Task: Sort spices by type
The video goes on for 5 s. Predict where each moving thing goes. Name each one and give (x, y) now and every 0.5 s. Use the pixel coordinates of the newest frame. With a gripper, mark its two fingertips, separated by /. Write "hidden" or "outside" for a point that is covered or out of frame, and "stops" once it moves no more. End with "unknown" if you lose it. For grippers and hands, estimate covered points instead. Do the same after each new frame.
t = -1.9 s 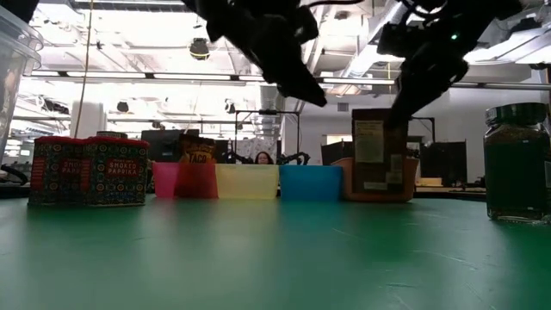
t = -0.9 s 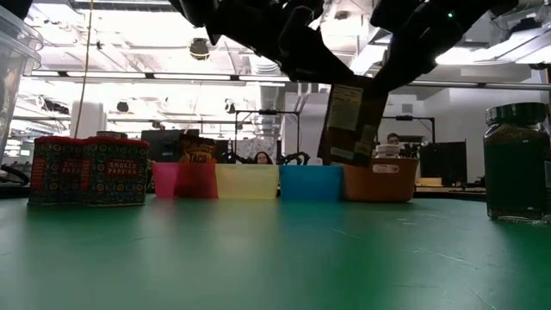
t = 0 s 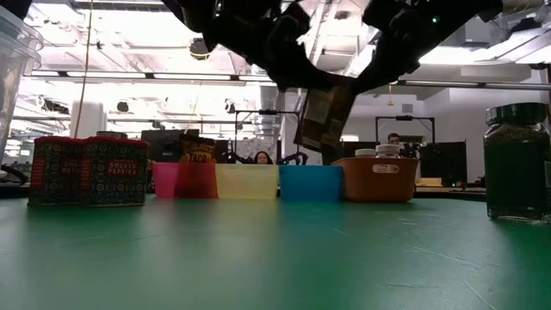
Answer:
brown seasoning packet: (326, 114) (285, 83) (238, 118) (214, 135) (210, 139) (211, 141) (221, 142) (218, 143) (214, 145) hidden hidden
robot's left gripper: (331, 84)/(331, 84) (289, 59)/(289, 59) (244, 97)/(244, 97) (221, 117)/(221, 117) (215, 123)/(215, 123) (217, 124)/(217, 124) (221, 127)/(221, 127) (218, 129)/(218, 129) (212, 131)/(212, 131) (212, 130)/(213, 130) (209, 127)/(212, 129)
robot's right gripper: (352, 90)/(351, 92) (358, 106)/(361, 110) (361, 107)/(363, 113) (361, 103)/(362, 110) (357, 97)/(358, 106) (357, 92)/(357, 102) (360, 85)/(358, 96) stops

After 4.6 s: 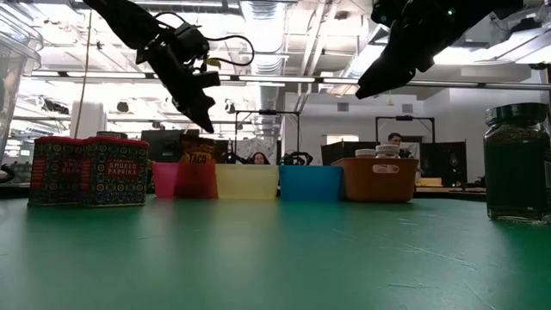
glass spice jar with green label: (111, 166) (111, 166) (111, 166) (111, 166) (111, 166) (115, 166) (139, 160) (212, 137) (253, 134) (245, 172) (248, 171)
robot's left gripper: (211, 130)/(212, 131) (211, 118)/(214, 121) (202, 101)/(203, 102) (142, 105)/(145, 102) (124, 127)/(125, 124) (112, 153)/(104, 155) (139, 147)/(135, 147) (217, 127)/(217, 124) (248, 126)/(251, 125) (241, 164)/(245, 163) (264, 128)/(265, 130)
robot's right gripper: (361, 84)/(359, 96) (361, 84)/(359, 96) (354, 94)/(355, 102) (354, 98)/(356, 105) (354, 95)/(356, 103) (353, 91)/(354, 100) (352, 90)/(353, 99) (353, 92)/(354, 101) (351, 90)/(352, 99) (353, 90)/(353, 99) (372, 91)/(370, 99)

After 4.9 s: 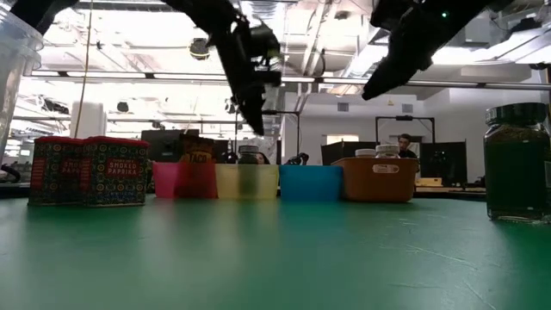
glass spice jar with green label: (518, 164) (518, 164) (518, 164) (511, 164) (482, 165) (468, 165) (468, 165) (468, 165) (407, 153) (350, 140) (333, 157)
robot's left gripper: (258, 134)/(261, 136) (309, 102)/(306, 100) (330, 121)/(326, 116) (339, 117)/(340, 111) (325, 120)/(329, 116) (336, 109)/(342, 95) (335, 111)/(342, 94) (340, 104)/(347, 85) (334, 101)/(335, 84) (313, 137)/(319, 125) (302, 157)/(309, 148)
robot's right gripper: (365, 90)/(364, 98) (435, 76)/(420, 92) (523, 87)/(491, 103) outside (507, 153)/(490, 158) (418, 140)/(414, 148) (432, 144)/(430, 153) (459, 155)/(453, 161) (400, 140)/(397, 146) (344, 125)/(344, 134) (327, 151)/(322, 154)

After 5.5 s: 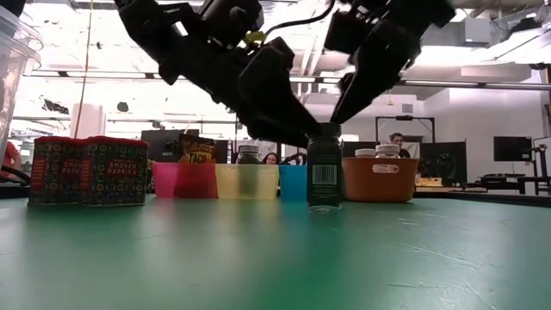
glass spice jar with green label: (325, 167) (325, 167) (325, 167) (324, 167) (317, 145) (279, 113) (263, 140) (257, 166) (258, 171) stops
robot's left gripper: (312, 144)/(319, 133) (325, 125)/(333, 112) (326, 122)/(334, 112) (338, 137)/(348, 133) (333, 137)/(339, 135) (283, 76)/(291, 71) (258, 125)/(267, 124) (258, 145)/(268, 145) (260, 147)/(269, 147) (257, 158)/(270, 160) (262, 126)/(273, 129)
robot's right gripper: (338, 118)/(331, 128) (370, 136)/(371, 147) (368, 138)/(379, 149) (378, 146)/(390, 154) (378, 146)/(391, 155) (377, 143)/(388, 154) (372, 131)/(382, 145) stops

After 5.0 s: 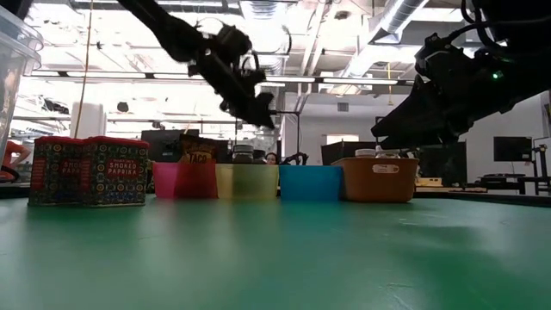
smoked paprika tin: (114, 171) (114, 171) (114, 171) (114, 171) (113, 171) (113, 171) (113, 171) (113, 171) (172, 141) (229, 119) (248, 115)
robot's left gripper: (262, 126)/(273, 129) (225, 119)/(231, 113) (157, 131)/(169, 129) (126, 146)/(138, 143) (127, 147)/(132, 141) (129, 146)/(130, 141) (131, 148)/(133, 146) (121, 167)/(117, 171) (164, 145)/(165, 142) (234, 118)/(240, 112) (247, 115)/(254, 109)

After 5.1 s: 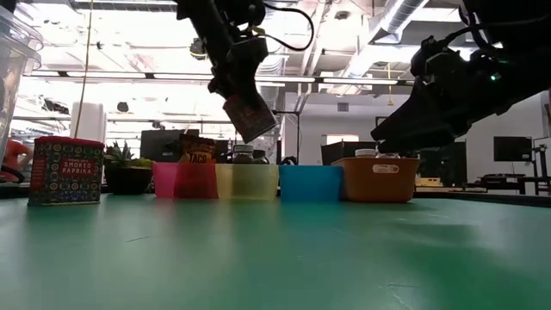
smoked paprika tin: (250, 115) (267, 134) (283, 152) (296, 168) (300, 178) stops
robot's left gripper: (248, 115)/(256, 109) (277, 103)/(284, 99) (303, 133)/(310, 131) (299, 158)/(300, 158) (304, 156)/(307, 157) (316, 136)/(316, 136) (286, 111)/(288, 110) (156, 125)/(167, 128) (95, 120)/(113, 117) (69, 138)/(85, 138) (67, 146)/(80, 147)
robot's right gripper: (373, 135)/(380, 149) (372, 135)/(379, 149) (376, 139)/(382, 153) (376, 142)/(383, 155) (377, 139)/(383, 154) (382, 150)/(389, 162) (397, 157)/(401, 166) (399, 146)/(403, 157) stops

